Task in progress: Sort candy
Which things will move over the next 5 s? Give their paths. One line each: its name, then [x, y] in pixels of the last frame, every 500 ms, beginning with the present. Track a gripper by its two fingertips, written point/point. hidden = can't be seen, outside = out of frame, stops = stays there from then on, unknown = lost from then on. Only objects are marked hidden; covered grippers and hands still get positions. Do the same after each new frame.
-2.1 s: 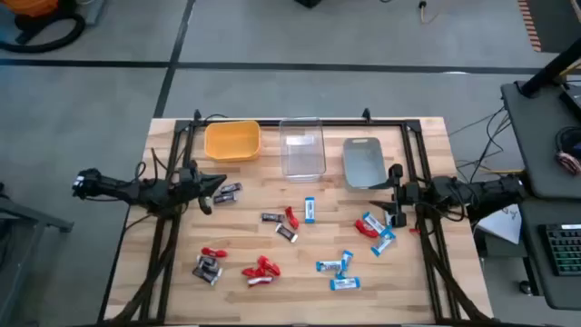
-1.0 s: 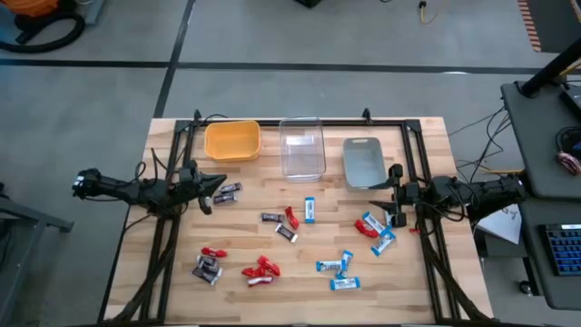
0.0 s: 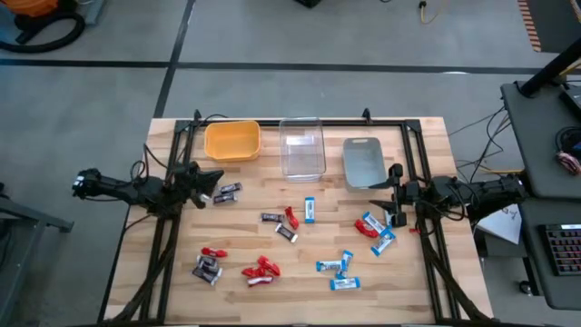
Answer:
dark brown wrapped candy bar: [224, 198] [224, 198] [224, 198] [224, 198] [225, 198] [225, 198] [227, 199] [233, 206] stops
robot's left gripper: [223, 172]/[223, 172] [228, 180]/[228, 180] [228, 197]/[228, 197] [227, 207]/[228, 211] [227, 197]/[230, 206] [224, 199]/[227, 205] [224, 199]/[225, 200] [237, 208]/[237, 208] stops

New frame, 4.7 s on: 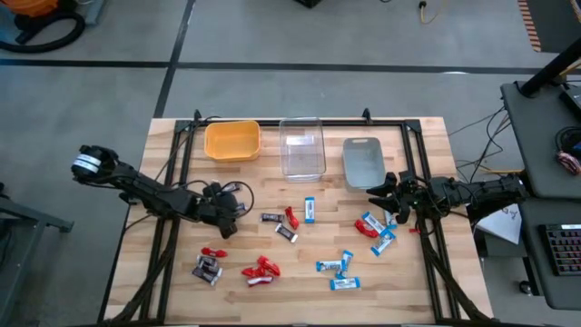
dark brown wrapped candy bar: [234, 208] [235, 206] [240, 206] [257, 186] [275, 166] [289, 152] [289, 161] [293, 166] stops
robot's left gripper: [234, 204]/[238, 213] [235, 206]/[236, 207] [242, 208]/[242, 208] [258, 191]/[258, 192] [281, 164]/[281, 164] [290, 150]/[290, 151] [289, 151]/[290, 154] [287, 149]/[289, 155] [273, 180]/[274, 186] [263, 205]/[263, 212] [263, 207]/[263, 213]
robot's right gripper: [367, 201]/[365, 194] [367, 201]/[365, 194] [367, 201]/[365, 194] [368, 198]/[366, 192] [369, 192]/[367, 186] [361, 191]/[363, 184] [356, 192]/[358, 185] [351, 195]/[353, 189] [355, 213]/[360, 207] [365, 233]/[372, 224] [368, 239]/[375, 229]

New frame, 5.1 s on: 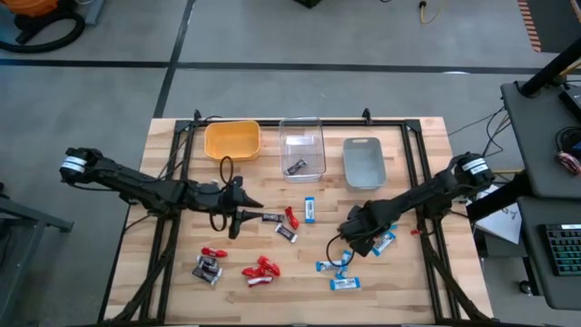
red wrapped candy: hidden hidden hidden [337, 214] [340, 188] hidden hidden hidden hidden hidden [354, 171]
robot's left gripper: [263, 207]/[263, 213] [263, 207]/[263, 213] [263, 207]/[263, 213] [263, 207]/[263, 213] [263, 207]/[263, 213] [262, 207]/[263, 214] [261, 208]/[262, 214] [261, 208]/[262, 214] [259, 221]/[259, 227] [235, 253]/[235, 259] [224, 253]/[224, 263]
robot's right gripper: [368, 239]/[375, 229] [371, 236]/[373, 233] [369, 235]/[370, 234] [346, 233]/[346, 233] [345, 180]/[345, 179] [368, 162]/[369, 162] [367, 163]/[369, 161] [366, 164]/[368, 162] [357, 169]/[359, 167] [350, 199]/[351, 196] [354, 218]/[355, 215]

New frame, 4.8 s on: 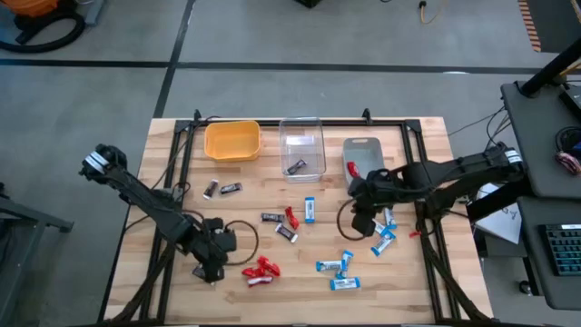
red wrapped candy: hidden hidden hidden hidden [247, 194] [247, 153] [255, 137] [268, 134] [275, 136] [277, 138] [303, 141]
robot's left gripper: [227, 252]/[227, 260] [220, 248]/[221, 260] [220, 252]/[220, 254] [233, 245]/[233, 246] [255, 185]/[255, 185] [248, 148]/[248, 149] [262, 134]/[262, 135] [276, 131]/[276, 131] [283, 136]/[283, 137] [283, 136]/[283, 137] [284, 136]/[284, 142]
robot's right gripper: [353, 212]/[354, 209] [356, 221]/[356, 218] [358, 222]/[359, 218] [351, 209]/[352, 205] [326, 175]/[326, 172] [329, 163]/[330, 159] [322, 147]/[323, 144] [304, 148]/[306, 141] [283, 145]/[286, 134] [281, 141]/[281, 139] [296, 148]/[297, 147]

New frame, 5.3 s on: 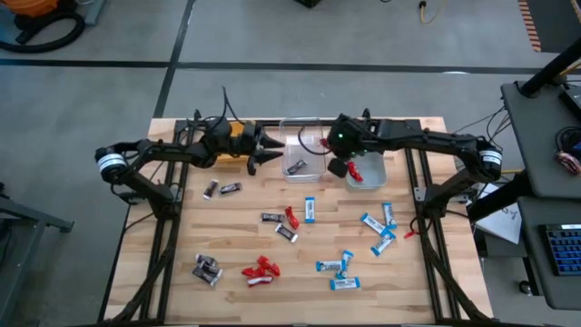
red wrapped candy: [329, 144] hidden hidden hidden hidden [364, 156] stops
robot's left gripper: [284, 147]/[283, 154] [268, 172]/[267, 178] [251, 176]/[252, 183] [255, 174]/[256, 181] [264, 168]/[265, 176] [265, 167]/[265, 175] [265, 165]/[266, 173] [265, 164]/[266, 172] [265, 164]/[266, 172] [265, 164]/[266, 172] [267, 171]/[267, 180]
robot's right gripper: [337, 152]/[337, 151] [356, 161]/[357, 160] [362, 158]/[364, 156] [360, 164]/[365, 158] [355, 187]/[359, 182] [365, 224]/[369, 218] [368, 226]/[373, 219] [366, 222]/[371, 216] [369, 227]/[374, 221] [366, 226]/[366, 226] [349, 224]/[349, 223]

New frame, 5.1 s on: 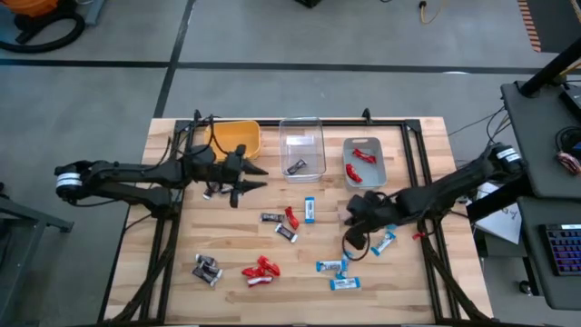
blue and white candy bar: hidden [320, 215] [314, 217] [315, 223] [315, 229] [315, 232] [314, 231] [311, 230] [309, 228] [307, 221] [305, 216]
robot's left gripper: [268, 175]/[268, 184] [290, 200]/[287, 209] [310, 209]/[306, 217] [312, 210]/[308, 217] [307, 217]/[307, 217] [294, 204]/[294, 204] [289, 204]/[289, 204] [289, 204]/[289, 204] [288, 204]/[288, 204] [291, 209]/[287, 220] [298, 213]/[294, 224]
robot's right gripper: [343, 223]/[344, 222] [318, 214]/[318, 214] [313, 215]/[313, 215] [312, 214]/[312, 214] [320, 218]/[320, 218] [320, 230]/[317, 223] [317, 235]/[310, 224] [314, 234]/[309, 226] [312, 232]/[311, 230] [307, 224]/[306, 221] [302, 217]/[301, 214]

